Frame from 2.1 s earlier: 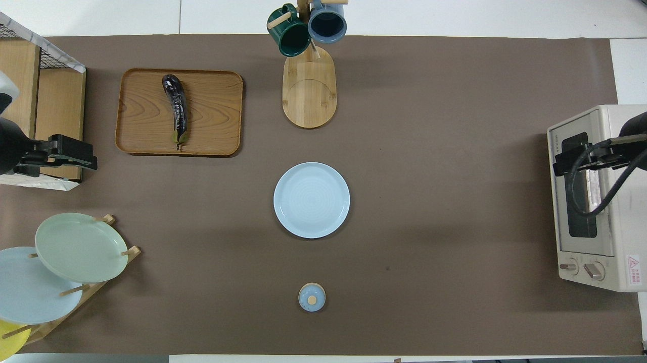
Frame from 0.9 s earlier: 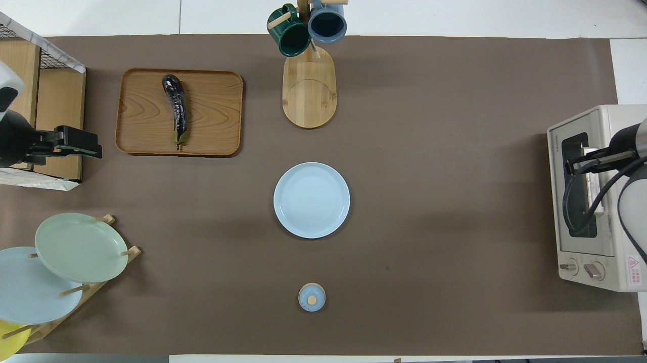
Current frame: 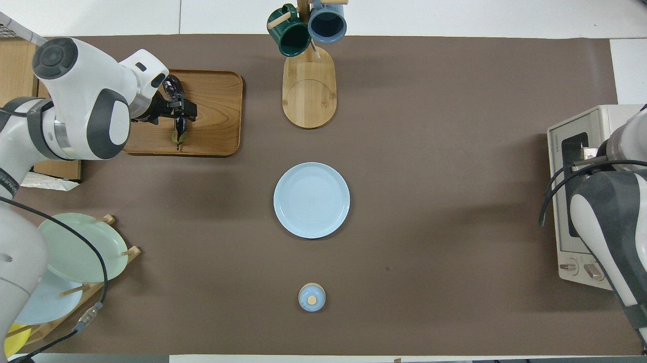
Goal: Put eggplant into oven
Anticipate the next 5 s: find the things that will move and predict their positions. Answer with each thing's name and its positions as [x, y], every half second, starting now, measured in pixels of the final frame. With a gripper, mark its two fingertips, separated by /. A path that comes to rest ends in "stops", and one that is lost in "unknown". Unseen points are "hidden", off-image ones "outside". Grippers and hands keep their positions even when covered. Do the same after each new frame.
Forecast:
dark purple eggplant: [177, 109] [177, 109] [179, 109] [174, 114] [220, 148] [293, 189] [312, 199] stops
toaster oven door with glass window: [581, 185] [581, 185] [569, 185] [543, 186] [527, 189] stops
robot's left gripper: [191, 115]/[156, 118] [197, 113]/[163, 114] [191, 117]/[176, 117] [184, 117]/[173, 117] [219, 150]/[207, 153] [306, 193]/[294, 195] [326, 208]/[315, 209] [325, 203]/[307, 205] [279, 173]/[239, 178] [189, 156]/[145, 160] [126, 173]/[79, 177]
robot's right gripper: [593, 170]/[592, 170] [591, 177]/[591, 177] [570, 177]/[570, 177] [512, 180]/[511, 181] [489, 183]/[488, 183] [477, 196]/[476, 196] [454, 192]/[445, 192] [443, 180]/[413, 184] [420, 173]/[380, 177] [318, 188]/[277, 192] [290, 193]/[253, 196]

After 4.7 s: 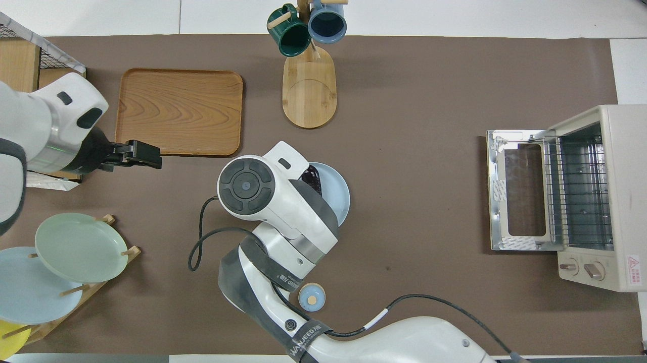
dark purple eggplant: [312, 199] [312, 199] [312, 199] [328, 195] [344, 191] [405, 172] hidden hidden hidden hidden hidden
light blue plate: [311, 200] [311, 200] [311, 200] [323, 197] [335, 194] [393, 176] hidden hidden [574, 186] [571, 189] hidden
robot's left gripper: [154, 161]/[109, 165] [122, 179]/[74, 183] [118, 173]/[67, 175] [107, 154]/[55, 158] [108, 156]/[56, 159] [95, 174]/[39, 176] [94, 173]/[39, 175] [89, 172]/[34, 174] [89, 169]/[34, 171] [91, 164]/[36, 166] [85, 164]/[31, 167]
robot's right gripper: [291, 193]/[252, 196] [291, 195]/[255, 198] [290, 208]/[265, 211] [289, 211]/[270, 213] [288, 211]/[286, 212] [351, 182]/[350, 182] [470, 186]/[468, 187] [519, 200]/[518, 201] [546, 201]/[544, 201] [540, 208]/[539, 209] [552, 198]/[524, 209]

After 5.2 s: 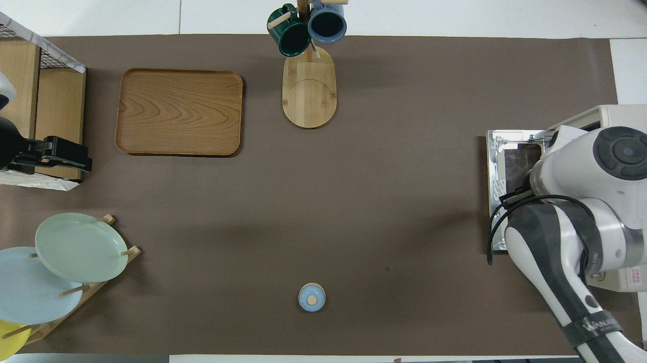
light blue plate: hidden [583, 194] [583, 194] [583, 194] [585, 193] [588, 193] hidden hidden [605, 193] stops
toaster oven door with glass window: [524, 190] [524, 190] [524, 190] [524, 190] [526, 189] [541, 186] [564, 185] [579, 185] stops
robot's right gripper: [525, 192]/[508, 199] [473, 192]/[472, 192] [475, 197]/[475, 197] [476, 200]/[476, 200] [484, 199]/[484, 199] [517, 187]/[516, 187] [562, 185]/[561, 185] [586, 184]/[586, 185] [585, 184]/[583, 185] [583, 169]/[549, 181] [596, 166]/[547, 179]

